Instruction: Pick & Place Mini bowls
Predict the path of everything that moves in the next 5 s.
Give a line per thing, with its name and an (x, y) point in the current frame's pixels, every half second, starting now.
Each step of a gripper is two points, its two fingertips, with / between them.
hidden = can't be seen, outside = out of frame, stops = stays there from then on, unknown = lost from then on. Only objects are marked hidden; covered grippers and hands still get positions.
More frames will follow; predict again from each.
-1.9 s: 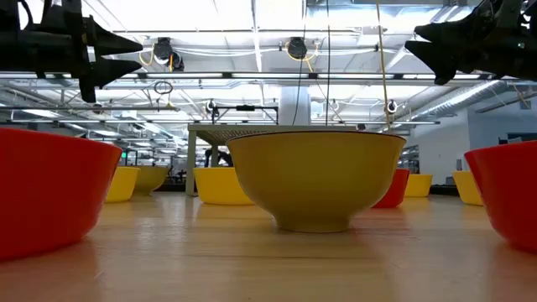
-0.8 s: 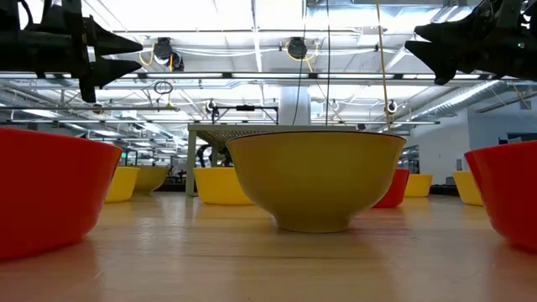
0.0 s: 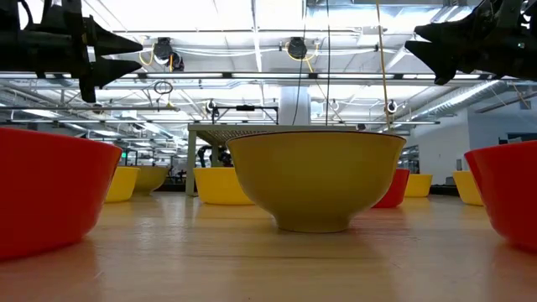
robot's left gripper: (142, 63)/(143, 46) (142, 63)/(143, 47) (142, 63)/(143, 47) (143, 63)/(143, 47) (142, 64)/(143, 47) (141, 66)/(143, 51) (141, 59)/(143, 45) (159, 72)/(161, 60) (174, 100)/(182, 95) (156, 141)/(165, 140) (147, 163)/(157, 167)

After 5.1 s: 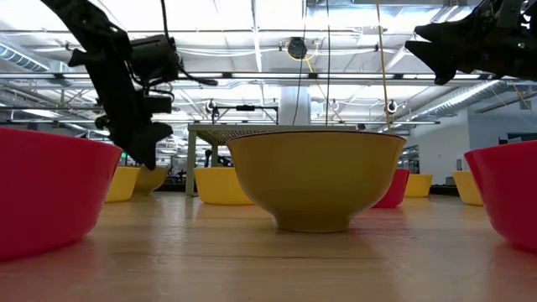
dark yellow ceramic bowl: (145, 180) (144, 180) (143, 174) (180, 78) (243, 78) (230, 99) (226, 114) (231, 116) stops
robot's left gripper: (146, 166)/(155, 171) (151, 180)/(159, 183) (160, 168)/(160, 168) (202, 67)/(202, 67) (258, 73)/(258, 73) (242, 106)/(242, 106) (243, 115)/(243, 115) (244, 115)/(246, 115) (244, 113)/(250, 114) (247, 81)/(254, 78) (275, 53)/(279, 42)

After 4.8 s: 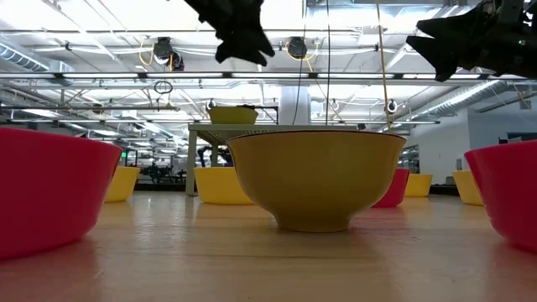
red plastic bowl: (374, 188) (374, 188) (374, 188) (374, 188) (374, 188) (371, 187) (378, 187) (363, 129) (333, 84) (324, 101) (319, 115)
robot's left gripper: (270, 64)/(275, 54) (262, 54)/(264, 42) (251, 49)/(251, 37) (249, 46)/(250, 34) (250, 50)/(250, 39) (249, 50)/(250, 40) (249, 50)/(250, 40) (249, 50)/(250, 39) (250, 54)/(254, 48) (257, 57)/(261, 51) (255, 63)/(260, 59)
robot's right gripper: (418, 46)/(410, 58) (429, 18)/(419, 34) (428, 9)/(415, 30) (384, 54)/(375, 72) (380, 89)/(362, 100) (381, 178)/(367, 172) (384, 208)/(374, 200) (356, 133)/(356, 134) (319, 64)/(319, 64) (312, 111)/(312, 111) (302, 117)/(302, 117)

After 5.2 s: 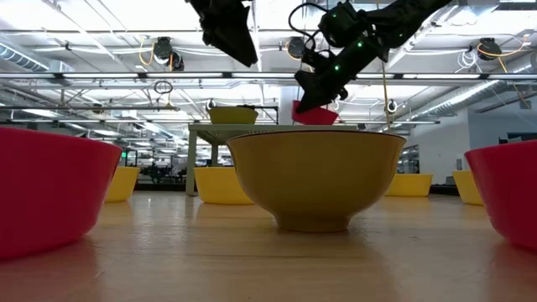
red plastic bowl: (314, 115) (324, 120) (320, 121) (316, 122) stops
yellow plastic bowl: (229, 185) (229, 185) (229, 185) (229, 185) (229, 185) (229, 185) (229, 185) (229, 185) (231, 173) (250, 113) (273, 60)
robot's left gripper: (252, 66)/(257, 62) (252, 66)/(257, 62) (253, 66)/(257, 63) (251, 67)/(254, 64) (249, 69)/(252, 64) (245, 94)/(240, 86) (240, 146)/(233, 143) (227, 190)/(221, 193) (223, 183)/(223, 183) (248, 83)/(248, 83) (278, 58)/(278, 58)
robot's right gripper: (300, 114)/(300, 114) (308, 120)/(308, 120) (304, 119)/(305, 119) (298, 105)/(305, 105) (339, 70)/(343, 73) (367, 91)/(367, 94) (367, 87)/(366, 92) (361, 80)/(360, 85) stops

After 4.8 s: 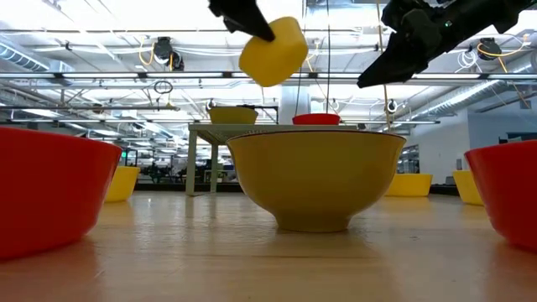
yellow plastic bowl: (274, 52) (273, 73) (272, 93) (272, 111) (275, 114) stops
robot's left gripper: (275, 40)/(275, 40) (278, 89)/(278, 88) (276, 107)/(276, 107) (275, 103)/(276, 104) (272, 101)/(276, 104) (269, 67)/(275, 70) (220, 71)/(221, 58) (198, 49)/(188, 34) (130, 119)/(136, 116) (96, 155)/(111, 161) (100, 187)/(113, 191)
robot's right gripper: (360, 82)/(360, 86) (360, 83)/(360, 86) (360, 83)/(360, 86) (360, 83)/(360, 86) (360, 83)/(360, 86) (360, 83)/(360, 86) (360, 83)/(360, 86) (359, 79)/(360, 86) (370, 16)/(360, 32) (380, 4)/(368, 22) (378, 1)/(366, 19)

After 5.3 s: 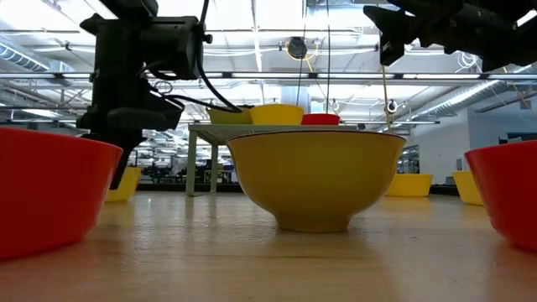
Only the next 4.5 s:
yellow plastic bowl: (107, 184) (156, 140) (274, 59) (272, 71) (271, 84) (270, 90) (270, 91) (272, 98) (277, 108) (279, 113)
robot's left gripper: (107, 189)/(108, 189) (173, 126)/(173, 126) (283, 51)/(283, 50) (278, 77)/(279, 77) (278, 87)/(278, 87) (279, 87)/(279, 87) (277, 87)/(278, 87) (273, 87)/(277, 88) (274, 84)/(281, 85) (279, 67)/(288, 63)
robot's right gripper: outside/(366, 10) outside/(366, 13) (370, 17)/(360, 29) (370, 17)/(360, 29) (370, 17)/(360, 29) (362, 30)/(356, 41) (362, 30)/(356, 41) (362, 30)/(356, 41) (362, 31)/(355, 42) (365, 81)/(363, 85)

